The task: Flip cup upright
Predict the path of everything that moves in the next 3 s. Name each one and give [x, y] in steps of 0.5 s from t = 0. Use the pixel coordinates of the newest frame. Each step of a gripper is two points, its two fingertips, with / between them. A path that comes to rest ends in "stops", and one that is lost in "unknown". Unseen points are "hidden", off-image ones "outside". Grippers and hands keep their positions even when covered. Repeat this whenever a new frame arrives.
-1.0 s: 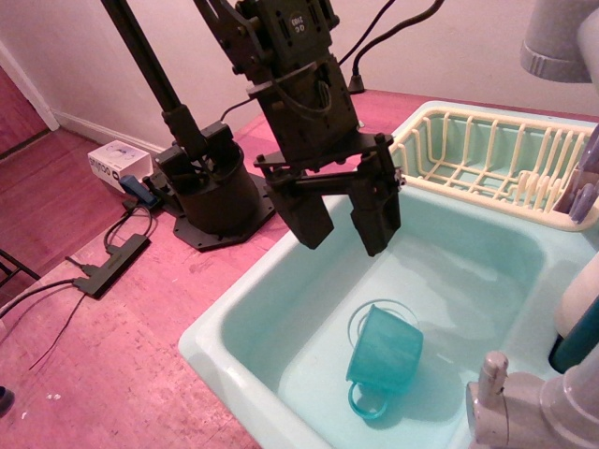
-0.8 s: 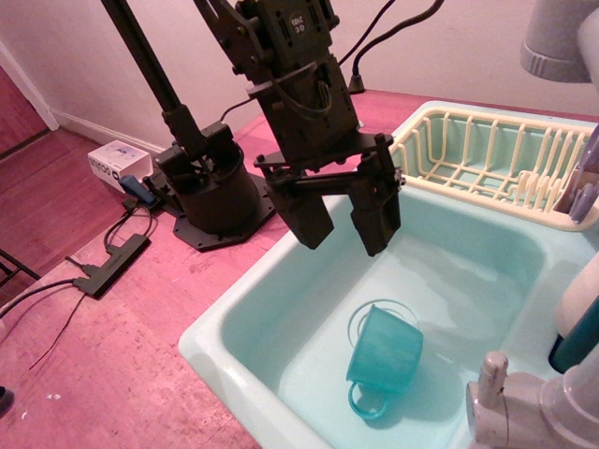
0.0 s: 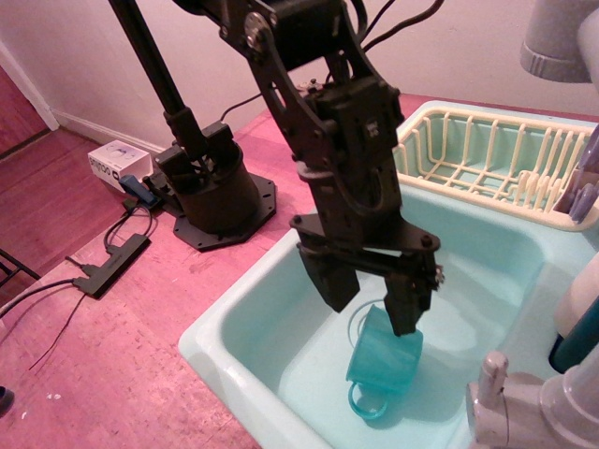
teal plastic cup: [384, 357] [384, 357] [382, 353] [365, 344] [347, 332] [353, 340] [353, 340]
black robot gripper: [341, 309]/[402, 333] [348, 347]/[410, 382] [364, 363]/[406, 394] [366, 372]/[386, 388] [332, 336]/[362, 363] [315, 315]/[366, 362] [318, 318]/[381, 374]

